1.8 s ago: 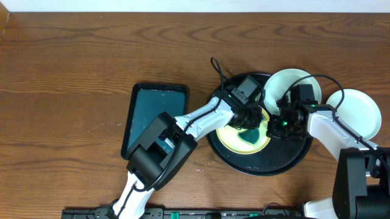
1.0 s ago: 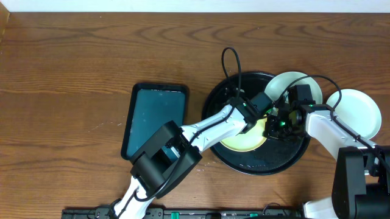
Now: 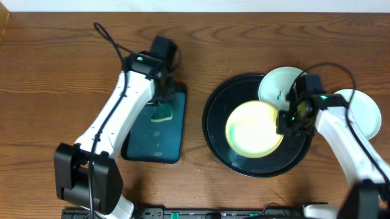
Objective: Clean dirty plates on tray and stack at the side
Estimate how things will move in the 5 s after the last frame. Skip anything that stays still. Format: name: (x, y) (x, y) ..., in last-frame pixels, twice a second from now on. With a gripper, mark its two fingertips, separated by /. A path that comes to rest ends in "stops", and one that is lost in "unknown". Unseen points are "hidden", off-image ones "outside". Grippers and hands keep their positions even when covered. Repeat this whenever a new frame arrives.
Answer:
yellow plate: (254, 129) (258, 118) (258, 119) (255, 114) (260, 111) (261, 109) (268, 105) (309, 103) (354, 109) (353, 114) (353, 114)
green sponge: (162, 106) (161, 119) stops
robot's left gripper: (157, 98)/(159, 98) (152, 111)/(164, 109) (156, 111)/(171, 109) (153, 108)/(171, 105) stops
robot's right gripper: (282, 131)/(282, 131) (287, 115)/(287, 115) (286, 114)/(286, 114) (280, 109)/(280, 109) (280, 108)/(280, 108) (279, 107)/(279, 107) (296, 110)/(296, 110) (350, 107)/(350, 107) (375, 133)/(376, 134) (357, 86)/(370, 96) (318, 88)/(330, 91)

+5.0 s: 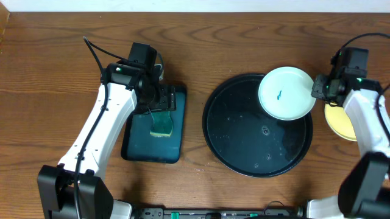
pale green plate: (287, 93) (284, 96) (275, 107) (251, 126) (250, 127) (250, 127) (250, 127) (250, 127) (250, 127) stops
green sponge: (161, 120) (161, 120) (161, 120) (161, 120) (161, 120) (161, 120) (161, 121) (161, 125) (197, 108) (217, 106) (225, 113)
robot's left gripper: (150, 108)/(174, 105) (150, 108)/(174, 105) (150, 108)/(174, 105) (150, 108)/(174, 105) (152, 116)/(167, 113) (162, 120)/(164, 120) (156, 120)/(170, 117) (161, 125)/(162, 125) (185, 98)/(186, 98) (238, 112)/(239, 112) (251, 126)/(252, 126)
robot's right gripper: (318, 88)/(330, 91) (311, 104)/(311, 104) (301, 109)/(301, 109) (274, 127)/(281, 127) (276, 107)/(288, 107) (274, 111)/(285, 111) (274, 112)/(285, 112) (275, 113)/(286, 113) (273, 121)/(280, 122) (274, 127)/(274, 127) (274, 127)/(274, 127)

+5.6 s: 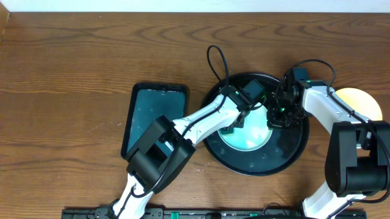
pale green plate: (245, 125) (245, 124) (245, 123) (243, 121) (243, 121) (245, 118) (252, 104) (257, 102) (258, 103) (260, 103) (272, 100)
green sponge: (234, 121) (246, 122) (246, 124) (232, 119) hidden (156, 118) stops
robot's left gripper: (221, 119)/(222, 119) (248, 120)/(250, 120) (245, 128)/(247, 128) (216, 114)/(217, 115) (167, 86)/(169, 86) (144, 116)/(155, 113) (144, 114)/(166, 106) stops
robot's right gripper: (271, 127)/(271, 127) (272, 126)/(272, 126) (272, 126)/(272, 126) (269, 126)/(269, 126) (270, 125)/(270, 125) (269, 120)/(269, 120) (282, 98)/(282, 98) (277, 93)/(277, 93) (271, 93)/(271, 93) (272, 92)/(272, 92) (278, 92)/(278, 92)

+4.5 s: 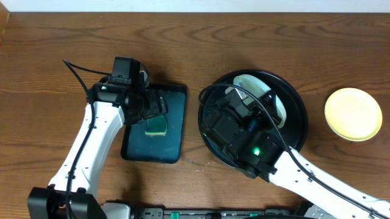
pale green plate: (259, 103) (271, 101) (284, 98) (330, 102) (354, 114) stops
robot's left gripper: (144, 114)/(166, 106) (144, 114)/(166, 106) (144, 114)/(166, 106) (144, 114)/(166, 106) (144, 114)/(166, 106) (144, 114)/(166, 106) (144, 114)/(166, 106) (144, 114)/(166, 106) (144, 114)/(166, 106) (145, 114)/(167, 106) (121, 103)/(148, 102)
robot's right gripper: (272, 92)/(272, 92) (278, 91)/(278, 91) (300, 93)/(300, 93) outside (369, 92)/(380, 108) (286, 124)/(313, 117) (267, 134)/(299, 108) (260, 137)/(291, 119) (260, 135)/(291, 119) stops

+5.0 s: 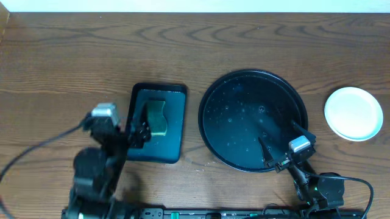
robot's left gripper: (118, 104)/(145, 103) (107, 119)/(134, 118) (112, 121)/(138, 120) (116, 126)/(140, 124) stops

